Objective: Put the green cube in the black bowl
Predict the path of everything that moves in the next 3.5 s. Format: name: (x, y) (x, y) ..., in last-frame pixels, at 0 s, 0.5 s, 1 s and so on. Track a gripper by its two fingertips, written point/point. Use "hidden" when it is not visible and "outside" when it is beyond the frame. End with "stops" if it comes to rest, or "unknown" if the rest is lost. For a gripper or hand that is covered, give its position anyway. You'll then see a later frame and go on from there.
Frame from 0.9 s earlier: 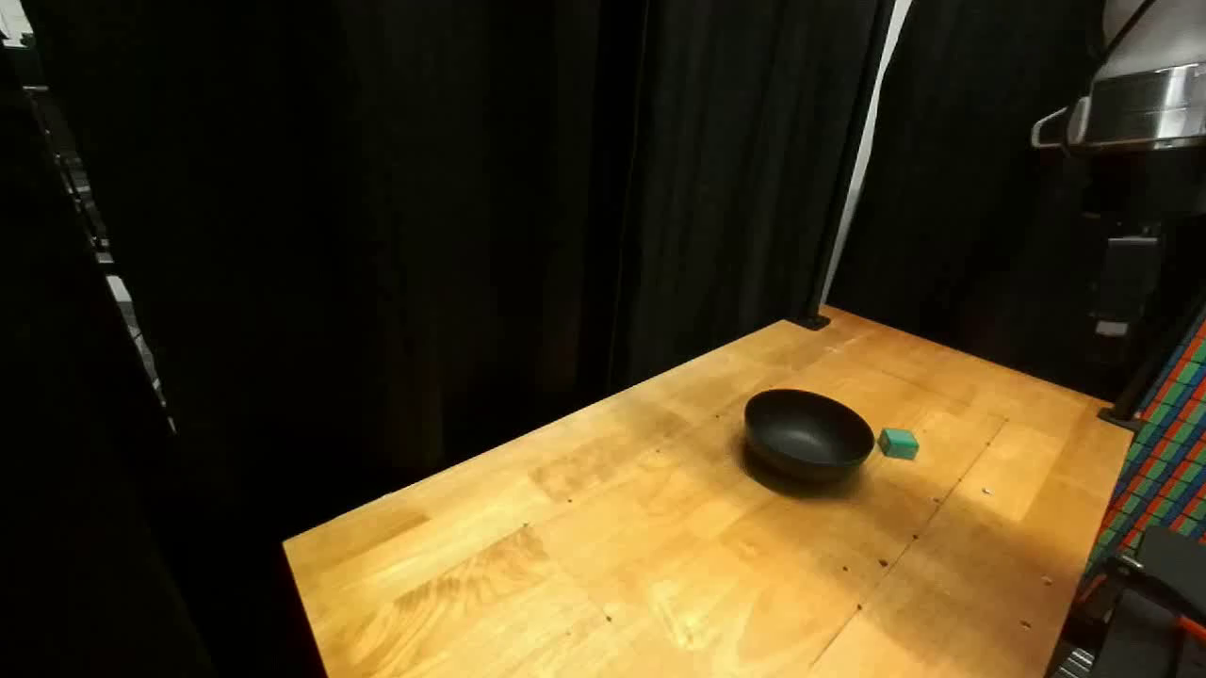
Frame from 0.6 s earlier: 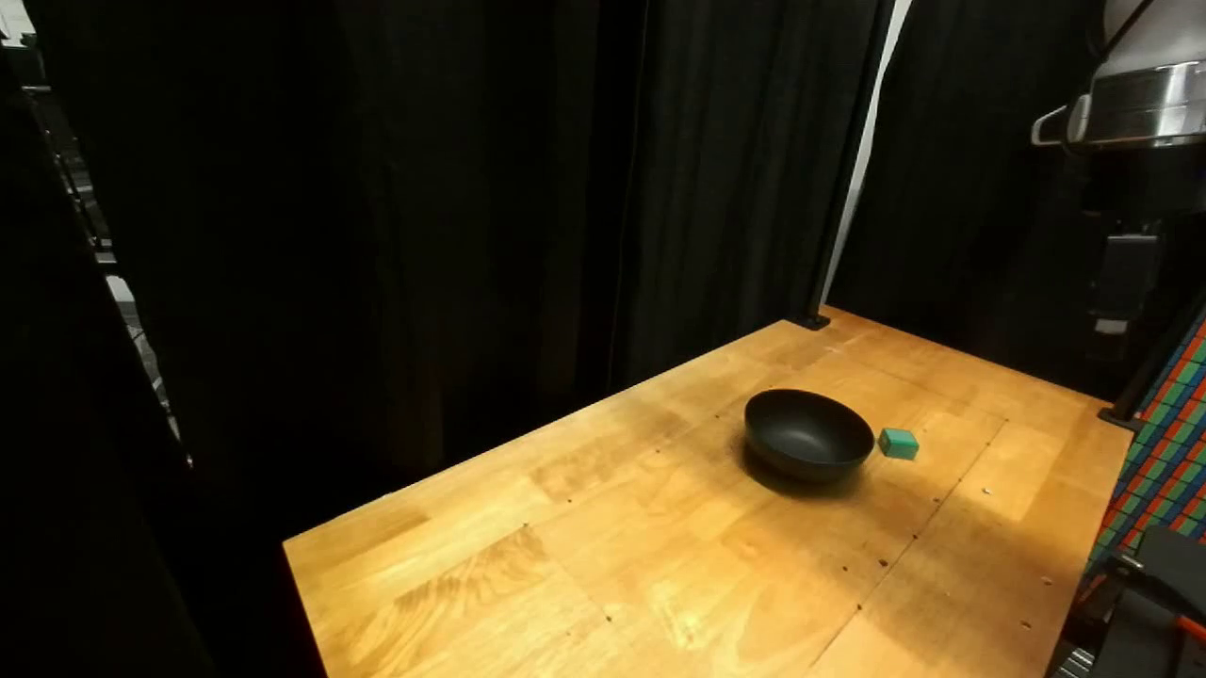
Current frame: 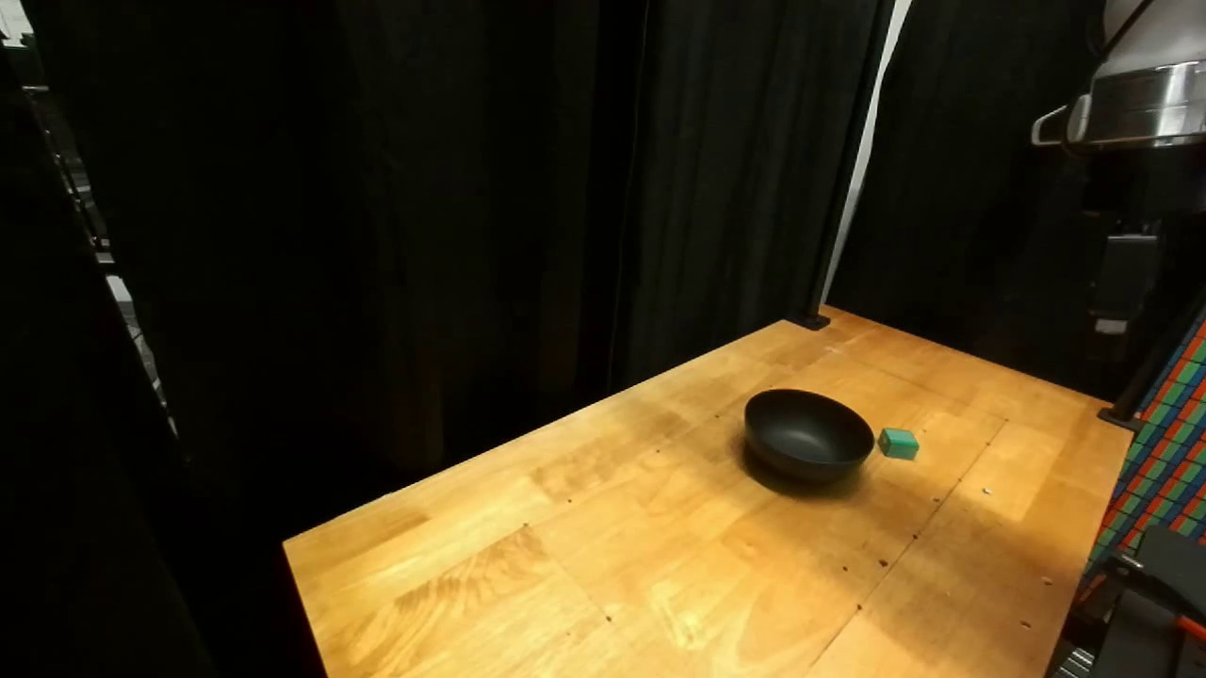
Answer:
green cube: (899, 443) (899, 443) (899, 443) (899, 443) (899, 443) (905, 446) (918, 437) (922, 412)
gripper: (1114, 327)/(1106, 357) (1081, 337)/(1063, 366) (988, 386)/(948, 408) (950, 426)/(901, 441) (931, 433)/(878, 442) (917, 436)/(881, 442) (943, 450)/(913, 454) (917, 401)/(886, 399)

